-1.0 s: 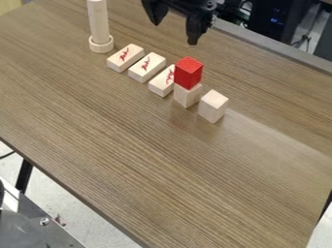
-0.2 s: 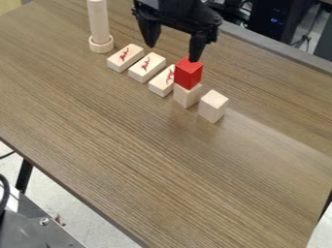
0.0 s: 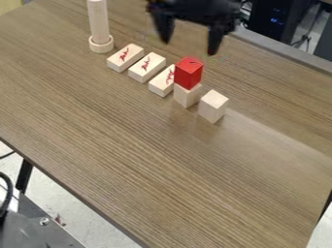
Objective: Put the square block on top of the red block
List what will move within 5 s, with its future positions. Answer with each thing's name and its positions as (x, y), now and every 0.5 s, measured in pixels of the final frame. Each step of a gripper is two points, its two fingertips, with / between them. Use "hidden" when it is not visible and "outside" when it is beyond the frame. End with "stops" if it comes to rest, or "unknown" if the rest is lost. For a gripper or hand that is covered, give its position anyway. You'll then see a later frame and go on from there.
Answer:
plain wooden cube: (213, 106) (213, 106) (213, 106) (213, 106) (213, 106) (213, 106) (213, 106) (213, 106) (213, 107) (231, 72) (232, 13)
black robot gripper: (166, 42)/(211, 55) (195, 53)/(240, 52) (196, 67)/(237, 65) (210, 65)/(248, 59) (232, 63)/(265, 48) (213, 87)/(240, 70) (204, 106)/(229, 87) (206, 111)/(230, 92) (199, 122)/(222, 102) (220, 84)/(239, 67) (222, 26)/(240, 8)

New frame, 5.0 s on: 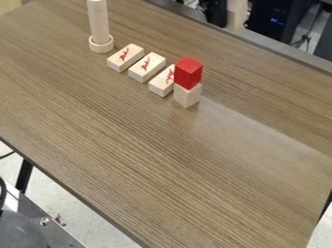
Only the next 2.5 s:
plain wooden cube: (232, 13) (210, 20) (200, 33) (195, 40) (190, 50) (193, 55)
black robot gripper: (222, 26)/(240, 8) (199, 33)/(219, 15) (190, 46)/(209, 27) (185, 53)/(205, 34) (179, 62)/(200, 45) (182, 67)/(203, 49)

